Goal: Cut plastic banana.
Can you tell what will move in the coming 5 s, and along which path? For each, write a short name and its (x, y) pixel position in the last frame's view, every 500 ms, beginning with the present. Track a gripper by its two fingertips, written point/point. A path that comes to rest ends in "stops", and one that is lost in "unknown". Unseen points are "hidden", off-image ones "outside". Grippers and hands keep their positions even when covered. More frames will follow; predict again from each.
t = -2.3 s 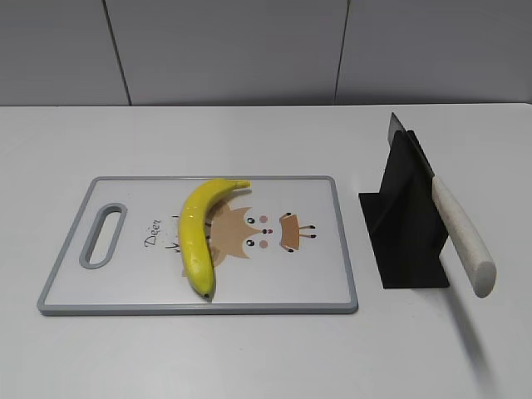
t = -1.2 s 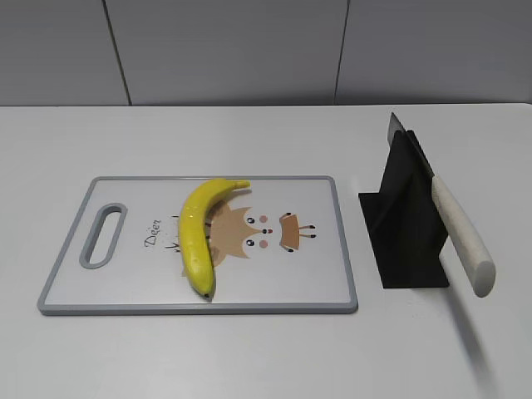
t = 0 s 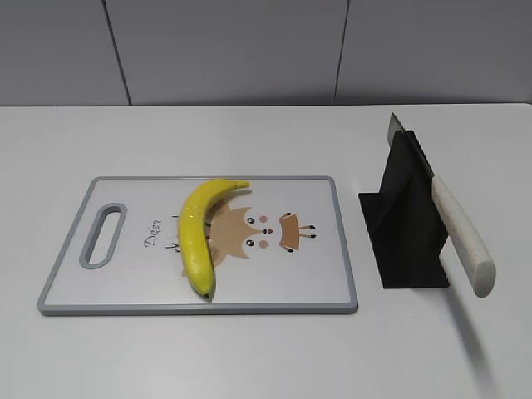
knife with white handle: (441, 200) (441, 200) (441, 200) (441, 200) (441, 200) (446, 195) (450, 184) (445, 166) (413, 152) (365, 143) (317, 133)
robot's left gripper: outside outside outside outside outside outside outside outside outside outside outside/(0, 142)
robot's right gripper: outside outside (517, 202)/outside (448, 227)/(505, 224) (430, 260)/(480, 258) (434, 252)/(451, 252) (445, 245)/(463, 245) (457, 205)/(473, 203) (421, 156)/(434, 152) (364, 129)/(369, 120) (352, 139)/(354, 128)

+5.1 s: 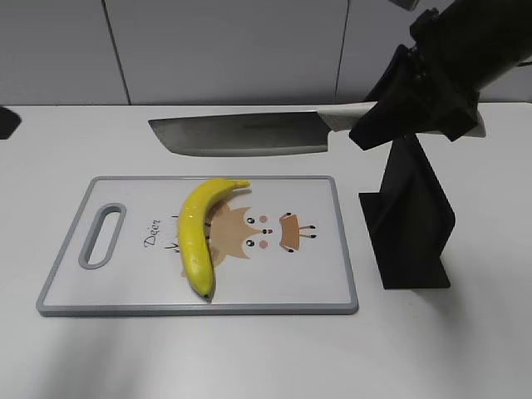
knife with white handle: (309, 131) (271, 119) (248, 119) (235, 125) (234, 151) (237, 170) (243, 192) (243, 187) (241, 146) (280, 155) (326, 92)
robot's left gripper: (2, 77)/(23, 132) (138, 99)/(135, 147) (147, 129)/(146, 134) (140, 133)/(139, 135) (151, 149)/(151, 149) (146, 165)/(146, 165) (164, 206)/(164, 207) (161, 190)/(161, 191) (149, 143)/(149, 145) (130, 88)/(143, 135) (29, 64)/(68, 94)
robot's right gripper: (350, 139)/(351, 128) (307, 129)/(307, 119) (293, 123)/(293, 114) (286, 135)/(286, 126) (303, 172)/(303, 161) (292, 181)/(292, 172) (297, 225)/(297, 216) (297, 207)/(297, 198) (301, 168)/(302, 158) (319, 163)/(319, 153) (343, 110)/(351, 102)

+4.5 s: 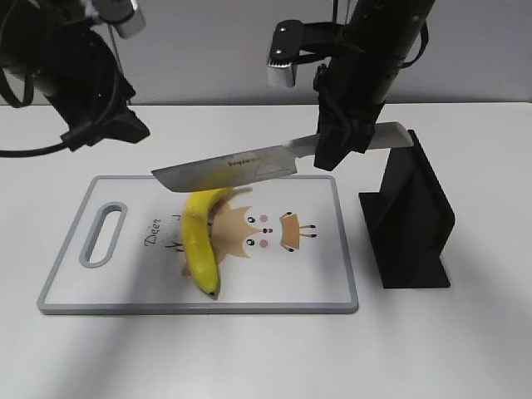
knife with white handle: (278, 158) (324, 95) (413, 74) (448, 131) (452, 131) (451, 132) (440, 152) (439, 169) (437, 181) stops
robot's left gripper: (132, 92)/(144, 139) (35, 63)/(74, 94) outside outside outside stops
robot's right gripper: (319, 164)/(319, 155) (341, 112)/(349, 103) (414, 95)/(430, 89) (439, 156)/(457, 155) (449, 149)/(467, 148) (436, 158)/(454, 158) (427, 174)/(445, 173) (430, 191)/(447, 191) (419, 199)/(450, 199) (430, 198)/(496, 189) (530, 299)/outside

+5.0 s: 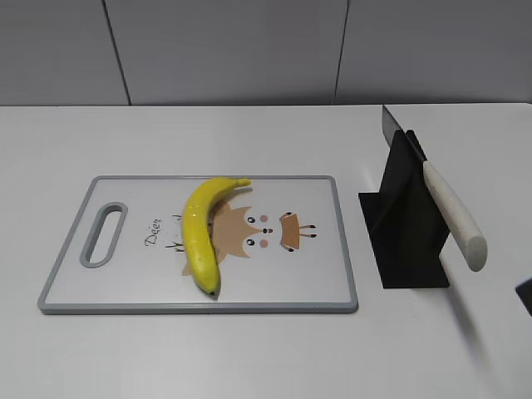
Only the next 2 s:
robot's right gripper: (530, 299)/outside outside outside stops

